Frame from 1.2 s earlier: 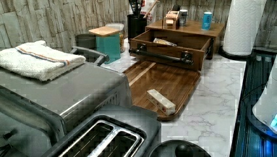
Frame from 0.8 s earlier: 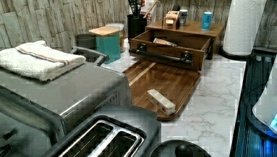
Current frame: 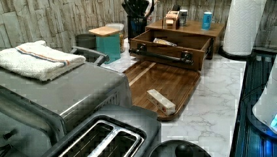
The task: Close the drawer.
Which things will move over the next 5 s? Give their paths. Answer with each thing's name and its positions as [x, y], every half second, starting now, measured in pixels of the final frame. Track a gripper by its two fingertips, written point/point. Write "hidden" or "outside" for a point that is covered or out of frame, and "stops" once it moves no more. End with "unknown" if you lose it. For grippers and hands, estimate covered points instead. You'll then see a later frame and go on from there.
wooden drawer with black handle: [173, 47] [173, 47] [173, 47] [173, 47] [173, 47] [176, 44] [181, 39] [183, 37] stops
black robot gripper: [137, 26]/[138, 24] [140, 52]/[142, 51] [143, 62]/[146, 61] [146, 67]/[148, 66] [153, 69]/[155, 68] [160, 65]/[162, 63] [166, 57]/[168, 56] [168, 53]/[170, 52] stops

